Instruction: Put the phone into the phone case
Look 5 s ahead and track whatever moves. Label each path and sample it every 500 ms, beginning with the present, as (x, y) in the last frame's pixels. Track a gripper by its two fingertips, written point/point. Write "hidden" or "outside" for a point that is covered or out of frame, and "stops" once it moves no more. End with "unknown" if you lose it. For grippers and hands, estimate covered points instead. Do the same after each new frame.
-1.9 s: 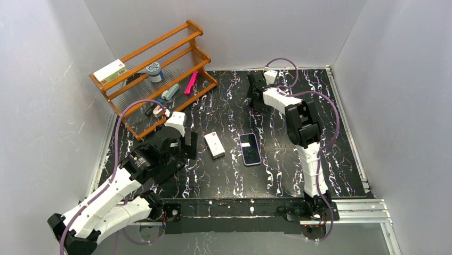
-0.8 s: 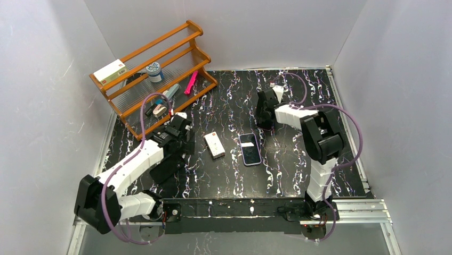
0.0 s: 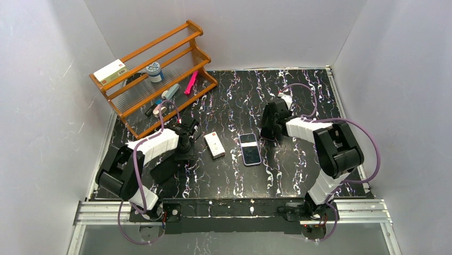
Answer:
purple-edged black phone: (269, 123) (271, 128) (273, 132) (273, 139) (273, 147) (261, 152) (236, 159) (219, 163) (215, 168) stops
black phone case: (165, 169) (182, 168) (193, 166) (196, 164) (196, 164) (207, 170) (213, 172) (215, 172) stops
robot's left gripper: (183, 162)/(189, 161) (197, 162)/(198, 162) (208, 154)/(211, 151) (187, 147)/(199, 142) (183, 160)/(195, 157) (197, 167)/(201, 165) (201, 165)/(210, 159) (176, 128)/(196, 120) (166, 133)/(188, 126) stops
robot's right gripper: (264, 123)/(278, 127) (265, 126)/(279, 130) (266, 131)/(280, 135) (267, 139)/(280, 143) (266, 148)/(280, 151) (255, 149)/(269, 152) (228, 156)/(241, 158) (212, 160)/(225, 160) (203, 166)/(217, 165) (204, 172)/(219, 170) (206, 171)/(221, 169)

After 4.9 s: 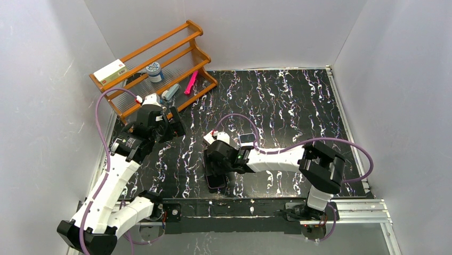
robot's left gripper: (163, 134)/(184, 126) (165, 136)/(187, 129) (178, 150)/(196, 144) (194, 170)/(204, 164) (201, 173)/(206, 169) (206, 172)/(208, 170) (206, 173)/(212, 169) (206, 174)/(208, 173) stops
robot's right gripper: (206, 171)/(221, 169) (204, 172)/(221, 169) (207, 163)/(221, 161) (216, 167)/(226, 165) stops

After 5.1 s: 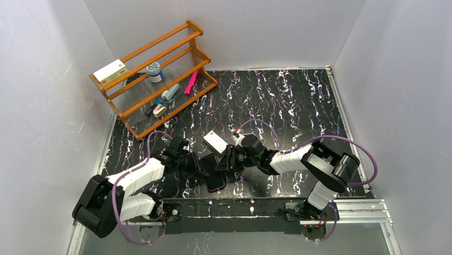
purple-edged black phone: (213, 173) (210, 172) (211, 172) (216, 164) (221, 151) (224, 144) (223, 150) (220, 151) (219, 146) stops
black phone case: (213, 173) (210, 173) (211, 173) (216, 165) (221, 151) (224, 144) (223, 150) (220, 151) (219, 146) stops
robot's left gripper: (205, 177)/(207, 175) (202, 177)/(205, 176) (208, 176)/(210, 175) (206, 166)/(215, 159) (201, 148)/(215, 143) (213, 142)/(221, 138) (217, 143)/(219, 141) (216, 147)/(219, 144) (215, 137)/(219, 131) stops
robot's right gripper: (214, 169)/(220, 170) (210, 169)/(215, 170) (212, 172)/(214, 173) (216, 172)/(217, 172) (227, 147)/(227, 147) (228, 146)/(228, 146) (226, 150)/(226, 152) (225, 156)/(225, 157) (223, 151)/(223, 151) stops

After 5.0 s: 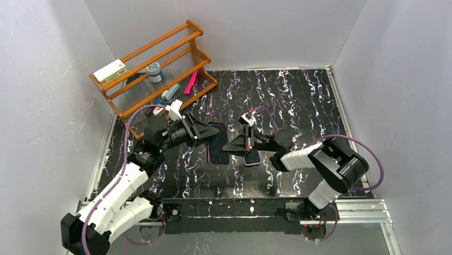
purple-edged black phone: (218, 144) (219, 147) (220, 145) (222, 151) (225, 161) (226, 165) (227, 157) (226, 141) (223, 136) (219, 134) (218, 136)
black phone case: (218, 144) (219, 147) (220, 145) (222, 151) (225, 161) (226, 165) (227, 157) (226, 141) (223, 136) (219, 134) (218, 136)
robot's left gripper: (216, 134)/(219, 130) (217, 140)/(218, 139) (217, 143)/(219, 140) (217, 145)/(219, 141) (217, 149)/(222, 146) (221, 155)/(222, 154) (219, 143)/(219, 142) (215, 130)/(215, 128) (210, 129)/(210, 128) (208, 128)/(206, 125) (211, 131)/(210, 129)
robot's right gripper: (222, 148)/(221, 148) (223, 147)/(222, 150) (223, 147)/(223, 148) (224, 152)/(225, 152) (229, 164)/(229, 164) (231, 170)/(231, 170) (242, 150)/(243, 156) (249, 137)/(246, 144) (241, 137)/(237, 140) (232, 135)/(232, 136) (231, 136)/(230, 137)

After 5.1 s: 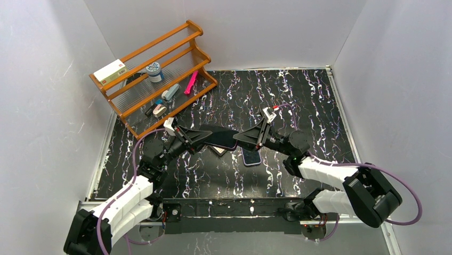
purple-edged black phone: (218, 137) (220, 140) (222, 142) (226, 152) (225, 158) (224, 158) (225, 146) (227, 132) (225, 132) (220, 135) (217, 135)
black phone case: (218, 137) (220, 140) (222, 142) (226, 152) (225, 158) (224, 158) (225, 146) (227, 132) (225, 132) (220, 135) (217, 135)
robot's left gripper: (212, 133)/(212, 131) (213, 136)/(213, 133) (216, 133)/(216, 133) (221, 144)/(222, 143) (221, 149)/(222, 148) (218, 149)/(221, 148) (215, 139)/(219, 134) (216, 141)/(218, 137) stops
robot's right gripper: (233, 135)/(231, 139) (233, 143)/(233, 143) (235, 146)/(235, 149) (234, 147)/(237, 143) (225, 150)/(227, 150) (221, 150)/(221, 150) (226, 138)/(226, 138) (231, 124)/(231, 125) (228, 126)/(228, 127) (221, 130)/(221, 130) (217, 127)/(218, 130)

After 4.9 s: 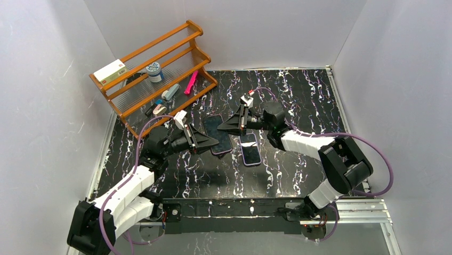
purple-edged black phone: (218, 135) (213, 132) (207, 128) (205, 127) (203, 128) (204, 127) (206, 127) (213, 135) (216, 137) stops
black phone case: (218, 135) (213, 132) (207, 128) (205, 127) (203, 128) (204, 127) (206, 127) (213, 135) (216, 137) stops
robot's left gripper: (218, 142)/(218, 141) (212, 136)/(212, 134) (209, 132)/(208, 131) (207, 132)/(207, 130) (207, 132)/(206, 130) (207, 130)/(206, 128) (209, 132)/(208, 131) (216, 143)/(215, 142) (218, 146)/(217, 143) stops
robot's right gripper: (217, 128)/(218, 129) (222, 131)/(224, 138) (223, 135)/(224, 140) (218, 137)/(218, 139) (218, 137)/(218, 137) (219, 146)/(219, 146) (223, 141)/(227, 144) (220, 140)/(226, 144) (223, 142)/(223, 142) stops

